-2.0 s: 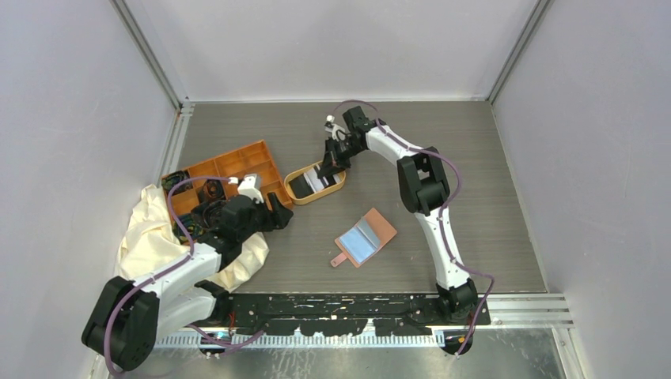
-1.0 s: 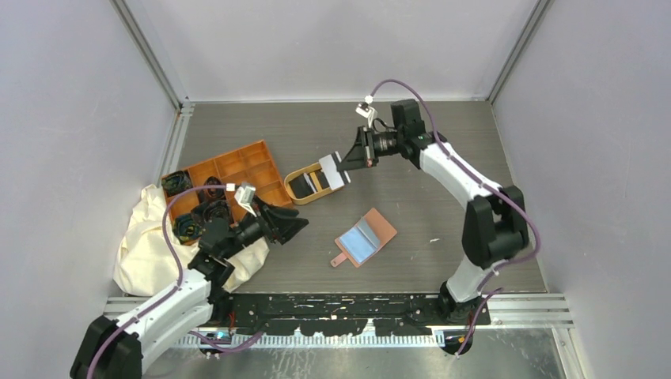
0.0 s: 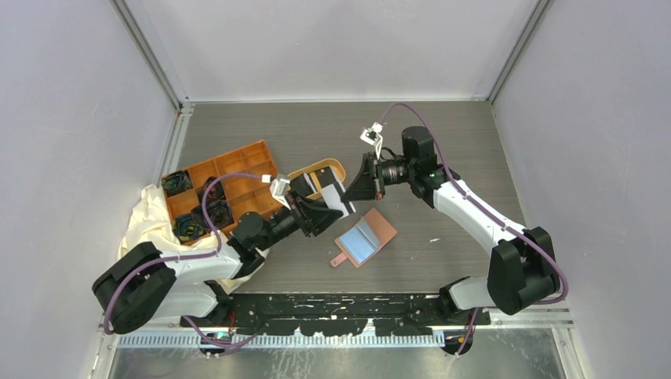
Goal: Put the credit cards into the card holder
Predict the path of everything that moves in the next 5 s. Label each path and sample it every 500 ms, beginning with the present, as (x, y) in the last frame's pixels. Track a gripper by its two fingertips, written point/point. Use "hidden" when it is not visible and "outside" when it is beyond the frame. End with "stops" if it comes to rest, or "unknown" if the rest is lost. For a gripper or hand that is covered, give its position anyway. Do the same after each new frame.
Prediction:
silver credit card with black stripe: (338, 200) (338, 209) (343, 218) (345, 217) (356, 223) (370, 231) (371, 230) (372, 231) (372, 227) (370, 222) (364, 217)
robot's left gripper: (337, 205)/(341, 210) (338, 215)/(338, 216) (343, 224)/(343, 225) (338, 220)/(342, 226) (317, 226)/(328, 233) (321, 251)/(334, 252) (335, 262)/(338, 262) (332, 255)/(333, 255) (320, 247)/(326, 247) (336, 234)/(338, 234) (344, 238)/(345, 238)
robot's right gripper: (341, 198)/(341, 198) (343, 209)/(344, 204) (345, 211)/(345, 207) (345, 208)/(345, 208) (355, 221)/(355, 221) (368, 224)/(368, 224) (369, 223)/(369, 223) (372, 221)/(372, 221) (374, 216)/(374, 216) (372, 214)/(372, 214) (361, 207)/(361, 207)

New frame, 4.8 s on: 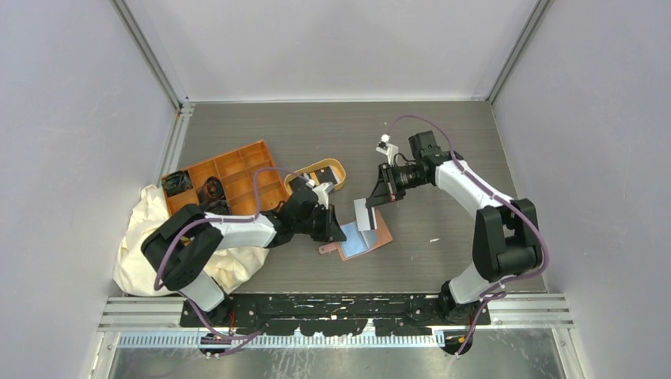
silver credit card with black stripe: (365, 215) (363, 221) (365, 223) (368, 226) (366, 231) (367, 236) (365, 237) (362, 238) stops
robot's left gripper: (344, 237)/(346, 237) (343, 238)/(345, 238) (343, 238)/(344, 238) (343, 238)/(344, 238) (343, 238)/(344, 238) (343, 237)/(344, 237) (343, 237)/(344, 238) (343, 238)/(344, 238) (343, 238)/(345, 238) (349, 231)/(352, 232) (372, 234)/(375, 235)
robot's right gripper: (366, 205)/(366, 205) (363, 213)/(363, 213) (368, 215)/(368, 215) (369, 217)/(369, 217) (368, 221)/(368, 221) (369, 226)/(369, 226) (368, 227)/(368, 227) (365, 230)/(365, 230) stops

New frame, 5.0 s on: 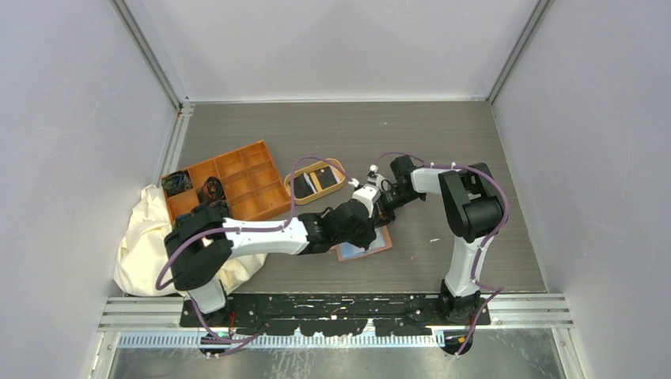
robot's left gripper: (373, 234)/(375, 235) (376, 236)/(379, 237) (364, 237)/(369, 239) (360, 236)/(364, 238) (329, 233)/(333, 235) (321, 237)/(325, 238) (324, 239)/(327, 240) (326, 240)/(329, 241) (327, 240)/(329, 241) (333, 243)/(335, 243) (340, 245)/(341, 246)

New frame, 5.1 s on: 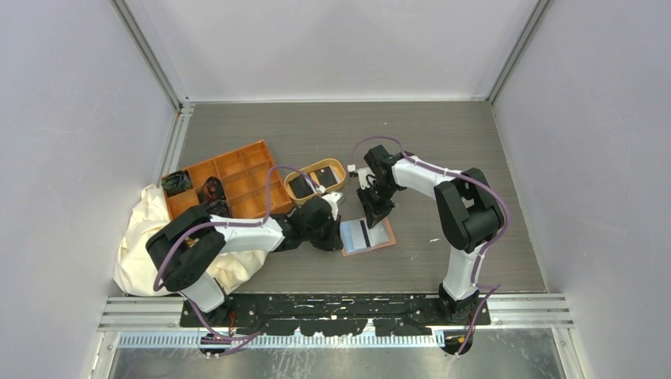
silver credit card with black stripe: (361, 235) (363, 235) (363, 235) (363, 235) (363, 235) (362, 235) (363, 234) (373, 232) stops
brown card holder with blue sleeves: (366, 235) (369, 233) (369, 233) (370, 233) (370, 233) (369, 233) (370, 232) (384, 231) stops
robot's left gripper: (341, 245)/(342, 246) (345, 247)/(347, 247) (345, 247)/(347, 247) (347, 247)/(348, 247) (342, 246)/(345, 247) (332, 236)/(345, 242) (335, 235)/(351, 236) (376, 208)/(388, 206) (395, 212)/(396, 212) (404, 204)/(404, 204) (402, 200)/(403, 200)
robot's right gripper: (370, 227)/(370, 226) (363, 227)/(364, 227) (371, 224)/(372, 224) (366, 229)/(366, 229) (368, 224)/(369, 223) (364, 224)/(366, 222) (359, 216)/(362, 215) (341, 151)/(348, 148) (341, 144)/(348, 143) (345, 131)/(356, 129) (354, 127)/(367, 127)

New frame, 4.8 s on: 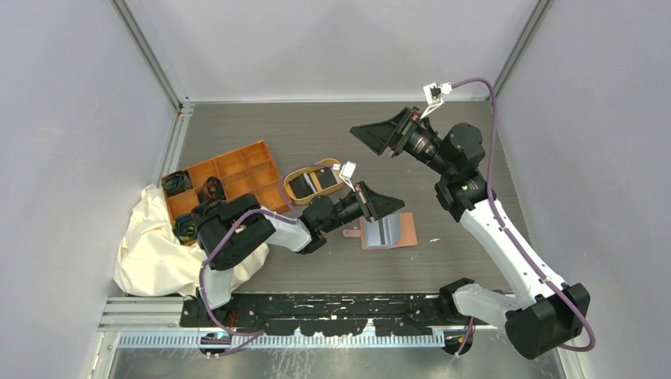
robot's right gripper: (353, 127)/(365, 125) (355, 128)/(368, 129) (356, 130)/(368, 132) (358, 130)/(370, 131) (360, 132)/(372, 132) (362, 133)/(373, 133) (364, 133)/(375, 132) (365, 135)/(376, 134) (370, 139)/(381, 136) (372, 141)/(383, 140) (374, 144)/(386, 139)

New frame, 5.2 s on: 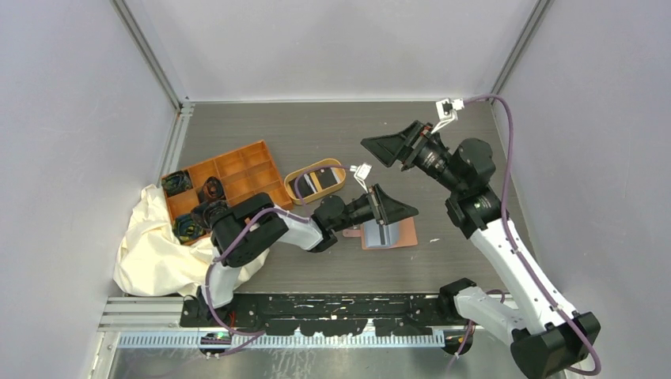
robot's left gripper: (416, 210)/(418, 211) (378, 229)/(391, 233) (332, 215)/(356, 225) (319, 232)/(332, 235) (340, 235)/(348, 235) (357, 237)/(366, 237) (364, 234)/(372, 233) (367, 233)/(375, 232) (369, 232)/(377, 231) (376, 232)/(383, 232) (387, 228)/(394, 227)
robot's right gripper: (365, 139)/(379, 138) (394, 148)/(421, 131) (376, 188)/(398, 178) (375, 212)/(379, 210) (382, 223)/(386, 221) (387, 229)/(390, 228) (389, 231)/(391, 230) (389, 232)/(391, 230) (390, 233)/(392, 231) (389, 231)/(393, 230) (394, 218)/(399, 216)

